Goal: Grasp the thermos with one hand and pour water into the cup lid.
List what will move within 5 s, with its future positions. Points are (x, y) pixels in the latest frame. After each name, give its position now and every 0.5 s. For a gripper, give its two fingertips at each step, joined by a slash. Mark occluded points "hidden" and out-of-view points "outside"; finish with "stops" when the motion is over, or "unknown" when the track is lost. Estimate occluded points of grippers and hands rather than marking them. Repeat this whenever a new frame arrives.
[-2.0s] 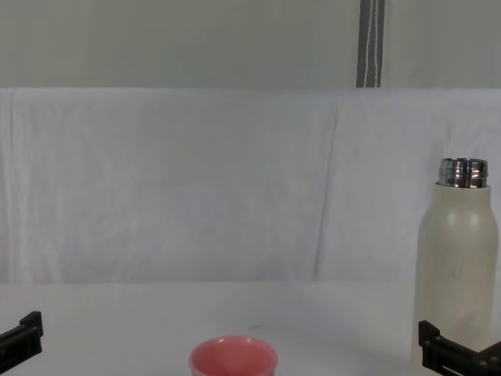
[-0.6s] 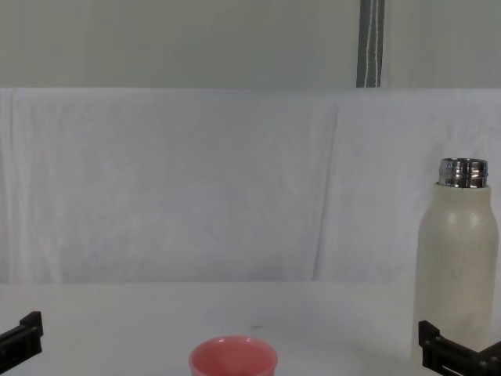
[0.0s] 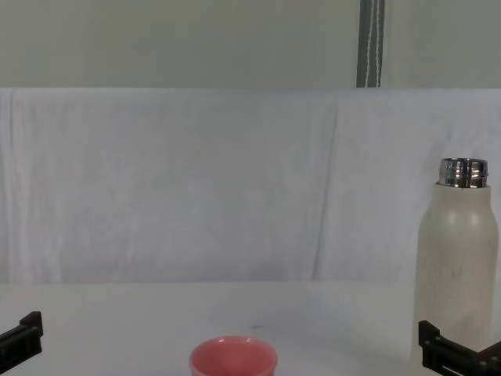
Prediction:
right gripper: (425, 331)/(499, 315) (425, 331)/(499, 315) (425, 331)/(499, 315) (425, 331)/(499, 315) (420, 332)/(499, 316) (434, 331)/(499, 319) (432, 315)/(499, 305) (429, 309)/(498, 301) (425, 305)/(496, 299) (424, 309)/(495, 305) (420, 309)/(493, 307)

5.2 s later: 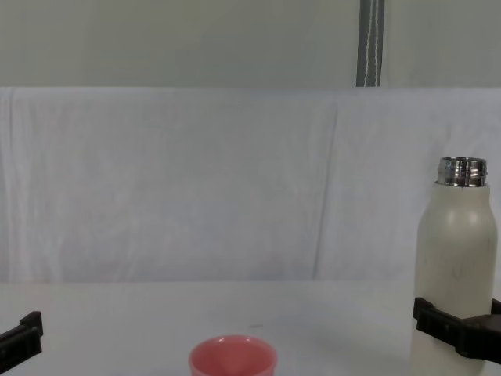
cream thermos with steel neck: (455, 280) (453, 280) (454, 280) (452, 279) (449, 275) (443, 265) (421, 271) (410, 279) (401, 288) (392, 297) (392, 292)
right gripper: (419, 308)/(492, 307) (414, 305)/(488, 306) (415, 305)/(488, 307) (414, 305)/(487, 306) (412, 303)/(485, 299) (411, 297)/(482, 275) (402, 313)/(463, 267) (400, 322)/(451, 266) (399, 329)/(441, 267) (399, 336)/(432, 268) (400, 331)/(430, 258)

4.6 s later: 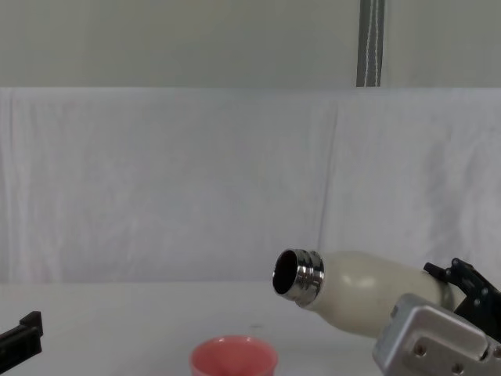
cream thermos with steel neck: (391, 299) (392, 291) (390, 286) (385, 281) (381, 288) (381, 288) (381, 285) (381, 283) stops
right gripper: (398, 338)/(430, 269) (401, 329)/(431, 255) (396, 324)/(424, 249) (390, 320)/(415, 243) (387, 326)/(409, 246) (387, 325)/(407, 245) (387, 323)/(406, 242) (388, 320)/(406, 239) (388, 319)/(404, 238) stops

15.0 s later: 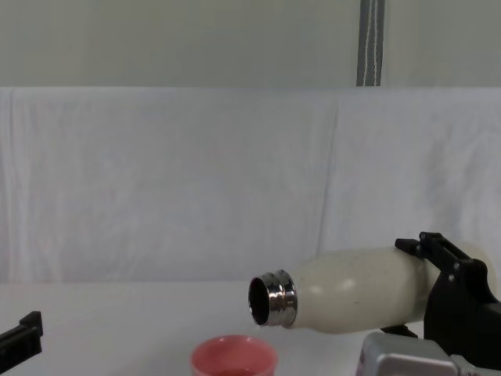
cream thermos with steel neck: (377, 289) (375, 283) (370, 265) (398, 251) (426, 238) (449, 230) (448, 247) (449, 261) (455, 271) (456, 279) (452, 280)
right gripper: (386, 329)/(400, 244) (380, 320)/(401, 239) (373, 309)/(406, 228) (387, 291)/(436, 234) (401, 274)/(466, 240) (412, 261)/(490, 250) (410, 273)/(487, 270) (412, 288)/(487, 286) (418, 297)/(491, 296) (420, 305)/(492, 304) (416, 306)/(487, 304)

